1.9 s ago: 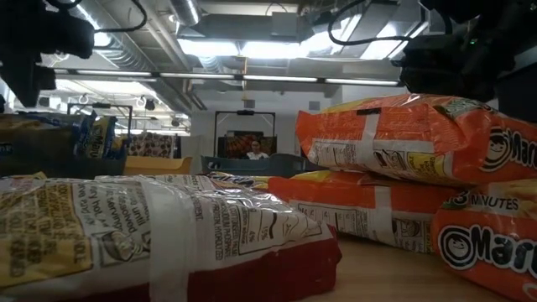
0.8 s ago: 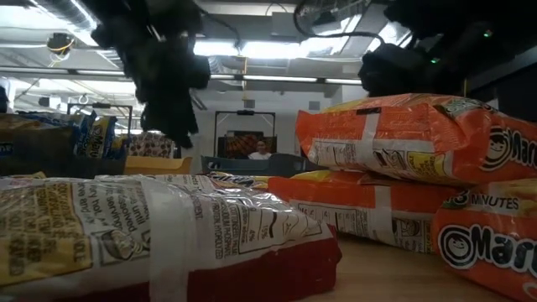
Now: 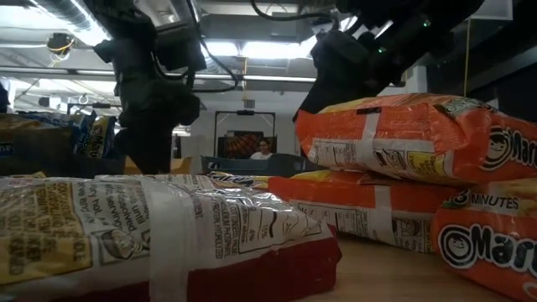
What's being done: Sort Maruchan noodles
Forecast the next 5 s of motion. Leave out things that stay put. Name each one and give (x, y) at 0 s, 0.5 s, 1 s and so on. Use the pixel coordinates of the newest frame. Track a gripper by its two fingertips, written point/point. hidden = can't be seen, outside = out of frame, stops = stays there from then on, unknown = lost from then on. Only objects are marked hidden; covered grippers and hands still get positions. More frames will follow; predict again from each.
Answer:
red roast beef ramen packet: hidden (250, 191) (250, 191) (250, 191) (260, 192) (268, 192) (274, 191) (274, 192) (275, 190) (274, 176) (275, 172)
red roast beef ramen packet: (264, 201) (284, 202) (295, 202) (297, 202) (333, 203) (359, 204) (359, 204) (364, 205) stops
orange ramen packet: (421, 140) (451, 136) (466, 135) (468, 134) (490, 131) (507, 128) (507, 128) (511, 128) stops
orange ramen packet: (379, 210) (421, 213) (442, 214) (444, 214) (471, 212) (491, 211) (491, 211) (494, 211) stops
orange ramen packet: (502, 239) (522, 242) (531, 243) (533, 243) hidden hidden hidden hidden hidden hidden hidden
robot's left gripper: (156, 181)/(165, 173) (196, 182)/(211, 166) (216, 168)/(233, 148) (187, 179)/(203, 165) (202, 198)/(216, 177) (232, 193)/(247, 173) (228, 202)/(243, 182) (230, 208)/(245, 189) (231, 206)/(247, 187) (242, 168)/(257, 142) (259, 139)/(271, 113)
robot's right gripper: (294, 125)/(306, 143) (295, 125)/(305, 143) (294, 125)/(306, 144) (287, 149)/(298, 167) (283, 150)/(293, 168) (312, 155)/(319, 171) (321, 179)/(325, 184) (314, 182)/(319, 194) (315, 192)/(317, 196) (308, 171)/(308, 171) (281, 140)/(281, 140)

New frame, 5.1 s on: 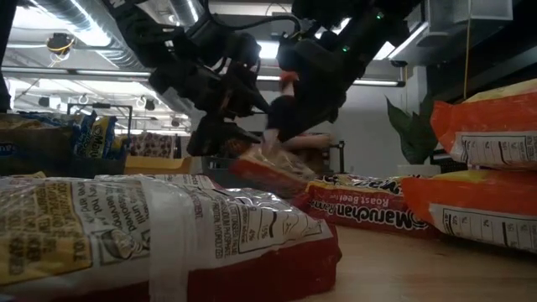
red roast beef ramen packet: (275, 174) (275, 190) (275, 190) (275, 190) (275, 190) (275, 190) (276, 188) (276, 185) (270, 166) (264, 144) (258, 122)
robot's left gripper: (258, 139)/(270, 113) (233, 156)/(248, 131) (239, 164)/(255, 141) (227, 175)/(246, 149) (212, 217)/(241, 196) (247, 205)/(271, 182) (251, 202)/(272, 183) (258, 193)/(273, 177) (280, 154)/(281, 153) (278, 104)/(278, 104) (256, 96)/(256, 96)
robot's right gripper: (280, 140)/(280, 140) (317, 165)/(319, 168) (310, 172)/(322, 185) (313, 184)/(326, 197) (304, 177)/(319, 194) (305, 178)/(320, 194) (302, 189)/(319, 204) (306, 184)/(322, 203) (327, 156)/(338, 178) (342, 79)/(348, 109) (337, 82)/(343, 108)

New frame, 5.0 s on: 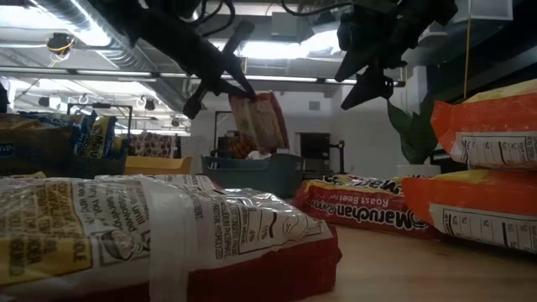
red roast beef ramen packet: (258, 122) (227, 99) (174, 121) (158, 135) (139, 141) (123, 143) (109, 147) hidden hidden hidden hidden
robot's left gripper: (256, 96)/(256, 96) (222, 77)/(222, 77) (173, 102)/(173, 102) (153, 119)/(153, 119) (129, 123)/(129, 123) (113, 121)/(113, 121) (100, 115)/(100, 115) (98, 122)/(98, 122) (100, 127)/(100, 127) (95, 127)/(104, 127) (106, 113)/(118, 112)
robot's right gripper: (337, 82)/(343, 108) (339, 83)/(345, 109) (337, 87)/(345, 111) (335, 89)/(345, 112) (335, 90)/(344, 112) (332, 89)/(342, 111) (331, 90)/(342, 111) (331, 92)/(342, 112) (330, 93)/(342, 112) (331, 93)/(342, 112) (335, 96)/(345, 115)

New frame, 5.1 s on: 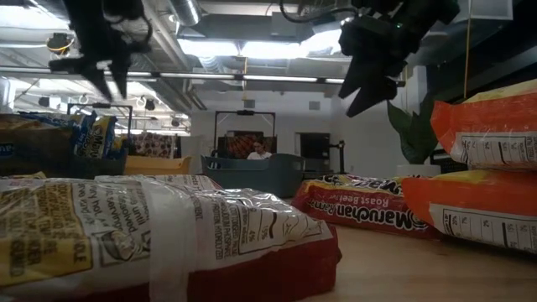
red roast beef ramen packet: (366, 206) (366, 206) (366, 206) (364, 205) (362, 205) (356, 203) (340, 198) (331, 200) (330, 200) stops
robot's left gripper: (114, 102)/(125, 99) (168, 47)/(175, 35) (193, 19)/(198, 4) (193, 11)/outside (204, 16)/outside (236, 41)/(242, 21) (243, 59)/(250, 40) (232, 69)/(240, 49) (195, 138)/(217, 103) (206, 184)/(236, 144) (220, 185)/(248, 145)
robot's right gripper: (341, 99)/(349, 117) (382, 139)/(381, 156) (369, 183)/(382, 198) (317, 171)/(332, 185) (308, 129)/(316, 145) (438, 172)/(438, 175) (378, 191)/(378, 191) (345, 142)/(345, 143) (348, 155)/(386, 183) (324, 160)/(369, 196) (314, 137)/(360, 176)

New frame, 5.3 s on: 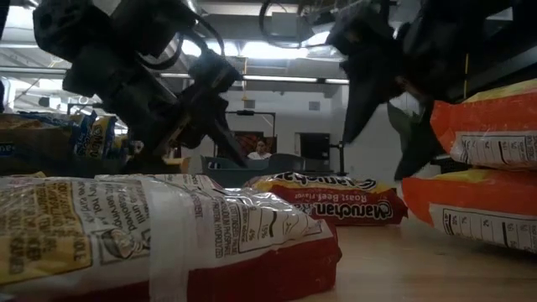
red roast beef ramen packet: (325, 199) (310, 198) (297, 198) (287, 198) (274, 192) (262, 182) (260, 173) (274, 151) (295, 90) (260, 79) (208, 86)
robot's left gripper: (213, 202)/(243, 165) (226, 207)/(255, 168) (218, 207)/(247, 166) (199, 219)/(230, 184) (202, 223)/(234, 187) (234, 181)/(258, 142) (243, 165)/(265, 125) (252, 155)/(263, 134) (276, 115)/(283, 97) (241, 83)/(246, 71) (186, 99)/(193, 91)
robot's right gripper: (348, 148)/(398, 183) (317, 170)/(370, 208) (293, 162)/(344, 205) (290, 166)/(342, 209) (267, 159)/(318, 211) (261, 152)/(309, 205) (259, 147)/(306, 202) (272, 134)/(316, 193) (370, 50)/(394, 106) (381, 70)/(403, 105) (390, 92)/(410, 115)

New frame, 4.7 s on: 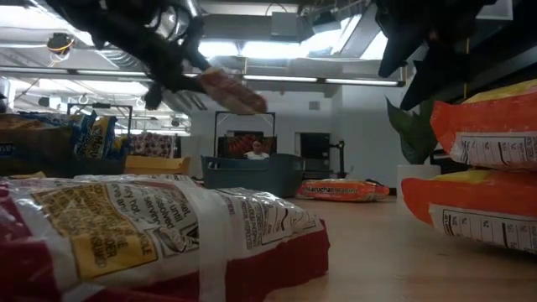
red roast beef ramen packet: (232, 91) (191, 82) (130, 100) (122, 120) (115, 133) (111, 143) (109, 148) hidden hidden hidden hidden
robot's left gripper: (216, 92)/(222, 82) (177, 79)/(185, 71) (122, 88)/(133, 85) (117, 108)/(128, 107) (110, 119)/(122, 119) (108, 131)/(120, 131) (108, 136)/(121, 136) (103, 136)/(120, 137) (104, 128)/(123, 127) (137, 71)/(150, 57) (113, 20)/outside
robot's right gripper: (384, 78)/(405, 109) (388, 97)/(407, 116) (386, 98)/(402, 114) (386, 99)/(401, 115) (387, 99)/(401, 115) (385, 99)/(400, 114) (390, 103)/(404, 116) (390, 103)/(404, 116) (390, 102)/(404, 116) (342, 85)/(351, 109) (272, 103)/(277, 133)

